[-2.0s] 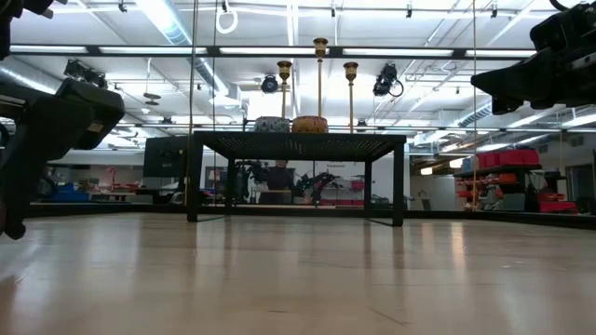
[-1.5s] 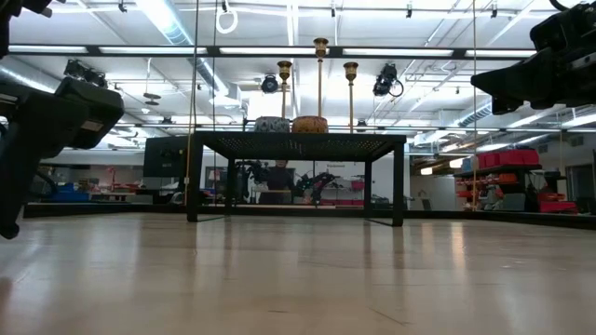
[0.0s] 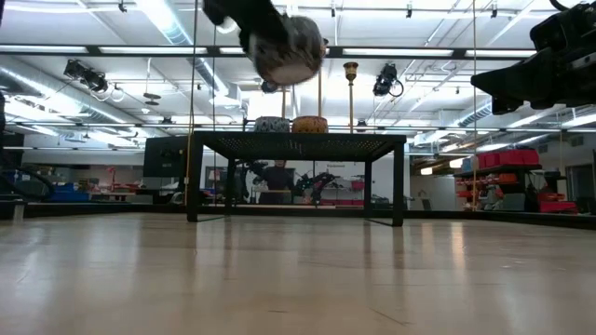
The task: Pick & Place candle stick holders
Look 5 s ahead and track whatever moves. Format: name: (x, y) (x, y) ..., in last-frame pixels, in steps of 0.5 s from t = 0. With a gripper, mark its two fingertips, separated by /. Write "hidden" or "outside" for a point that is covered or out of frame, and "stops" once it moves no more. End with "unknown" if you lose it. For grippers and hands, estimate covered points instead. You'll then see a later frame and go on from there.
black-and-white patterned candle tin: (287, 50) (264, 69) (240, 88) (217, 107) (227, 115) (234, 122) (235, 126) (235, 126) (233, 126) (236, 125) (244, 123)
robot's left gripper: (300, 75)/(281, 41) (301, 103)/(296, 83) (241, 113)/(239, 96) (221, 116)/(217, 107) (230, 119)/(231, 116) (233, 131)/(235, 128) (237, 131)/(239, 129) (236, 131)/(239, 129) (234, 132)/(236, 130) (236, 132)/(238, 128) (244, 129)/(247, 125)

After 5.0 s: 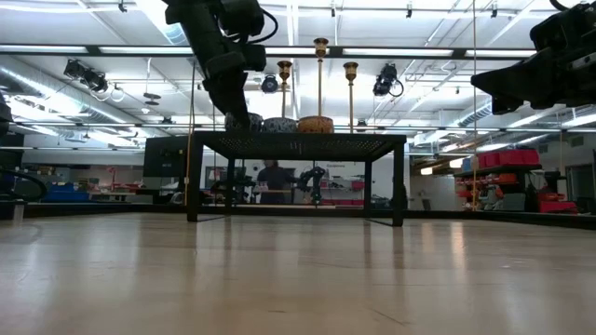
robot's left gripper: (244, 129)/(247, 125) (240, 132)/(243, 127) (241, 137)/(243, 131) (243, 137)/(246, 130) (241, 139)/(245, 133) (241, 126)/(245, 119) (257, 101)/(258, 89) (277, 77)/(277, 62) (282, 74)/(282, 59) (286, 72)/(288, 57) (287, 107)/(288, 96)

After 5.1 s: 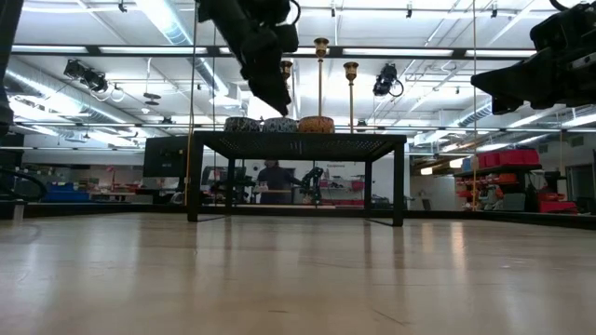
blue-gray patterned candle tin: (279, 127) (279, 127) (279, 127) (279, 127) (283, 109) (284, 82) (273, 74) (263, 82) hidden hidden hidden
robot's left gripper: (287, 113)/(288, 104) (285, 133)/(287, 126) (282, 139)/(283, 132) (282, 138)/(283, 132) (281, 126)/(283, 119) (290, 87)/(292, 76) (276, 84)/(278, 71) (263, 93)/(266, 82) (252, 99)/(258, 90) (241, 125)/(248, 119) (237, 140)/(245, 135)

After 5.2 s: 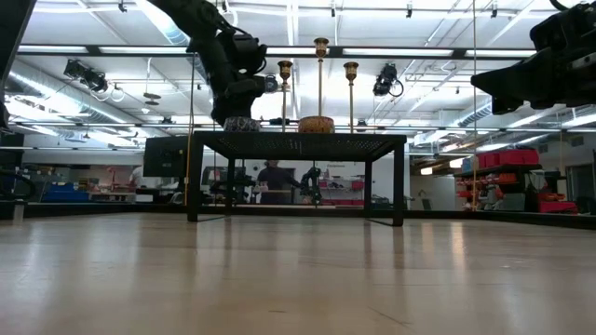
robot's left gripper: (242, 142)/(250, 136) (246, 148)/(254, 143) (245, 149)/(254, 143) (244, 151)/(252, 145) (244, 151)/(250, 145) (245, 150)/(251, 143) (240, 142)/(247, 138) (238, 126)/(245, 122) (252, 106)/(255, 91) (258, 109)/(253, 94) (254, 121)/(251, 113)

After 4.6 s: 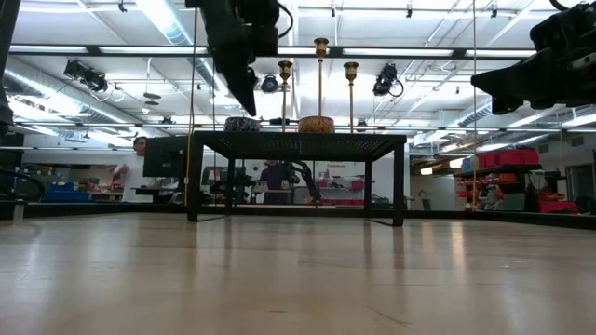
robot's left gripper: (254, 115)/(249, 103) (255, 125)/(251, 118) (250, 130)/(247, 126) (247, 135)/(243, 131) (246, 137)/(243, 135) (244, 137)/(243, 136) (241, 137)/(239, 137) (241, 137)/(240, 137) (242, 137)/(242, 137) (243, 135)/(242, 136) (242, 125)/(241, 127)

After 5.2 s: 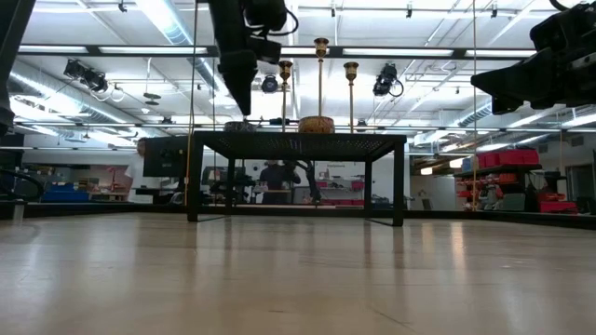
robot's left gripper: (247, 114)/(247, 114) (276, 92)/(279, 84) (308, 77)/(318, 65) (318, 96)/(329, 86) (328, 102)/(336, 92) (323, 103)/(335, 95) (324, 103)/(335, 94) (319, 123)/(327, 116) (317, 136)/(325, 131) stops

